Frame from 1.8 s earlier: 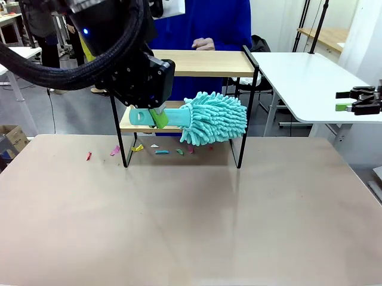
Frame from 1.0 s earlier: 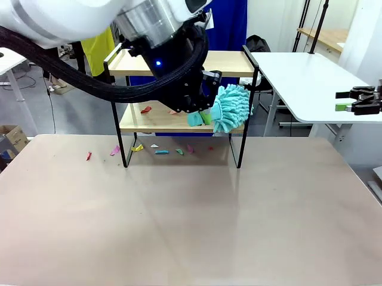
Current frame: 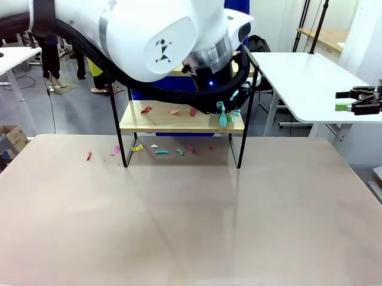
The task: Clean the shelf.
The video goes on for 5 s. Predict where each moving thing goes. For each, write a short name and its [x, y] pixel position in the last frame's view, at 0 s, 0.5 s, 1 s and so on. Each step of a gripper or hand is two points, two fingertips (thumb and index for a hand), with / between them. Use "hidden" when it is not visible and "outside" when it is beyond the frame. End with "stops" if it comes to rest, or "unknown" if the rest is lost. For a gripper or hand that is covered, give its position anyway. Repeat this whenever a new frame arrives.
turquoise microfiber duster: [230, 105] [233, 108] [233, 113] [226, 114] [191, 112] [155, 111] [124, 105] [127, 105] [154, 110] [181, 115] [156, 138]
red paper scrap: [146, 110] [146, 110] [146, 110] [146, 110] hidden hidden [106, 144] stops
salmon paper scrap: [174, 112] [174, 112] hidden hidden hidden hidden [115, 155] stops
red paper scrap: [193, 111] [193, 111] [193, 111] [193, 111] hidden hidden [112, 154] stops
robot's left gripper: [228, 118]/[223, 118] [236, 125]/[231, 126] [239, 136]/[234, 137] [232, 138]/[227, 139] [196, 135]/[192, 136] [155, 135]/[150, 135] [111, 130]/[106, 128] [114, 127]/[109, 126] [139, 118]/[134, 116] [137, 131]/[134, 129] [87, 145]/[87, 143]

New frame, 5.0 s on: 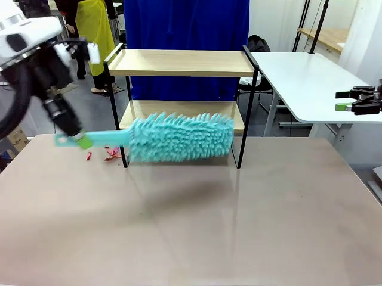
turquoise microfiber duster: [156, 138] [87, 172] [69, 181] [70, 181] [71, 182] [71, 182] [71, 182] [71, 182] [71, 182] [81, 183] [134, 174]
human hand on the right: outside outside outside outside outside outside [191, 139]/[195, 141] [191, 139]/[195, 141] [191, 139]/[195, 141] [191, 139]/[195, 141] [195, 116]/[199, 118]
robot's left gripper: [87, 145]/[87, 143] outside outside outside outside outside outside outside outside outside [62, 166]/[61, 164]

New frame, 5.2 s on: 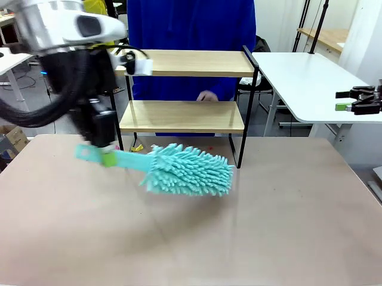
turquoise microfiber duster: [165, 168] [188, 166] [198, 164] [209, 160] [222, 156] [222, 159] [222, 161] [214, 163] [180, 160] [157, 156] [151, 153]
robot's left gripper: [113, 164]/[110, 162] [164, 172]/[159, 171] [167, 170]/[162, 170] [204, 175]/[199, 176] [222, 172]/[217, 173] [218, 172]/[213, 173] [227, 186]/[223, 187] [223, 189]/[219, 189] [184, 185]/[180, 185] [132, 181]/[128, 181] [127, 179]/[123, 179]

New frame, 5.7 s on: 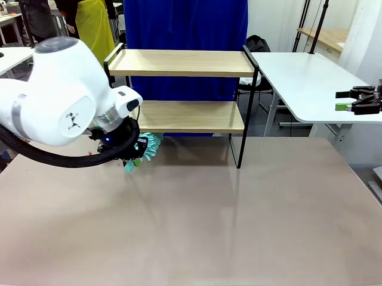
turquoise microfiber duster: [143, 150] [131, 152] [121, 151] [112, 153] [114, 152] [115, 152] [115, 152] [124, 150] [140, 147] [155, 144] [160, 143]
robot's left gripper: [137, 164]/[133, 164] [110, 169]/[107, 168] [57, 164]/[56, 163] [11, 157]/[12, 154] [16, 155]/[17, 152] [14, 154]/[15, 151] [14, 154]/[15, 151] [14, 154]/[15, 151] [17, 145]/[19, 143] [73, 149]/[73, 146] [79, 153]/[80, 150]
robot's right gripper: [337, 96]/[337, 106] [337, 96]/[337, 106] [337, 96]/[337, 106] [337, 96]/[337, 106] [337, 96]/[337, 106] [337, 96]/[337, 106] [337, 96]/[337, 106] [337, 96]/[337, 106] [332, 78]/[337, 90] [309, 69]/[326, 75] [299, 82]/[317, 84]

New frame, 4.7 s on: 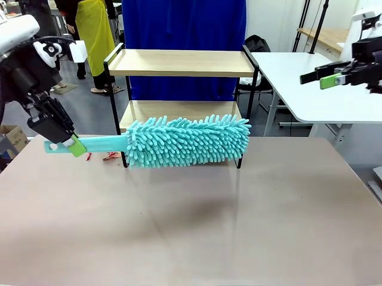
robot's right gripper: [299, 80]/[318, 82] [300, 81]/[318, 84] [275, 95]/[289, 99] [267, 111]/[280, 119] [252, 137]/[262, 149] [246, 143]/[255, 155] [229, 142]/[232, 156] [217, 143]/[220, 157] [209, 138]/[214, 150] [204, 142]/[204, 144] [203, 142]/[205, 147]

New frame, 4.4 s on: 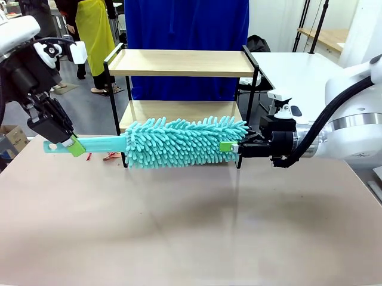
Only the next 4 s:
turquoise microfiber duster: [159, 143] [159, 143] [159, 144] [161, 144] [163, 143] [172, 115] [180, 88] [230, 8] [284, 8]
robot's left gripper: [79, 153]/[80, 150] [79, 153]/[79, 150] [78, 153]/[79, 150] [72, 152]/[76, 137] [28, 118]/[33, 110] outside stops
robot's right gripper: [206, 139]/[209, 146] [204, 142]/[206, 147] [204, 145]/[205, 148] [204, 146]/[205, 148] [204, 146]/[205, 149] [204, 147]/[205, 149] [225, 91]/[225, 93] [269, 13]/[268, 13] [321, 20]/[318, 20]

